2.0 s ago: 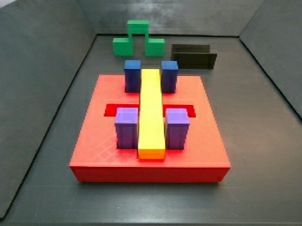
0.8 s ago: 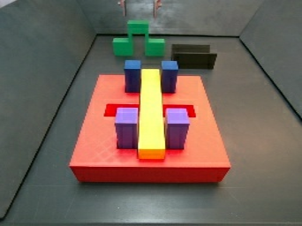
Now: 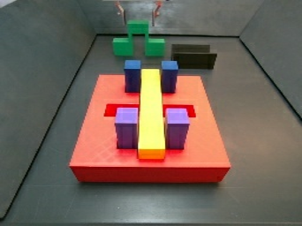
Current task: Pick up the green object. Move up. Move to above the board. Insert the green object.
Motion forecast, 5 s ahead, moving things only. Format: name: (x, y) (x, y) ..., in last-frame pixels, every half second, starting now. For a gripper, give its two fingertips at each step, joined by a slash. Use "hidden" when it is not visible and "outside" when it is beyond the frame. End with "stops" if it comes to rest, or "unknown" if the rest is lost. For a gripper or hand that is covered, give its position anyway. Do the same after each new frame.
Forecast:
green arch-shaped block: (139, 40) (139, 40) (140, 39) (142, 38) (142, 36) (142, 22) (142, 9) hidden hidden hidden (160, 0)
gripper: (152, 24)/(125, 24) (153, 31)/(126, 31) (146, 34)/(134, 34) (147, 32)/(136, 32) (146, 33)/(135, 33) (148, 31)/(136, 32) (149, 8)/(136, 9) outside outside outside outside

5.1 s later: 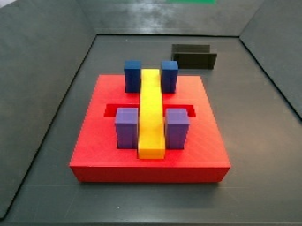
green arch-shaped block: (160, 0) (175, 24) (169, 61) (161, 73) (153, 74) (152, 81) (153, 87) (153, 88) (153, 89) (152, 89) (151, 89)
gripper: outside (191, 2)/(163, 3) (181, 54)/(156, 54) (172, 66)/(148, 65) (165, 67)/(141, 66) (162, 73)/(139, 72) (165, 81)/(142, 80) (164, 82)/(142, 81) (164, 82)/(142, 81) (158, 82)/(136, 81) (161, 82)/(139, 81)

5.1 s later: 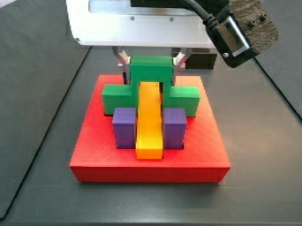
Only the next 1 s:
green arch-shaped block: (151, 89) (150, 93) (150, 97)
gripper: (162, 82)/(140, 81) (162, 81)/(140, 81) (160, 91)/(139, 91)

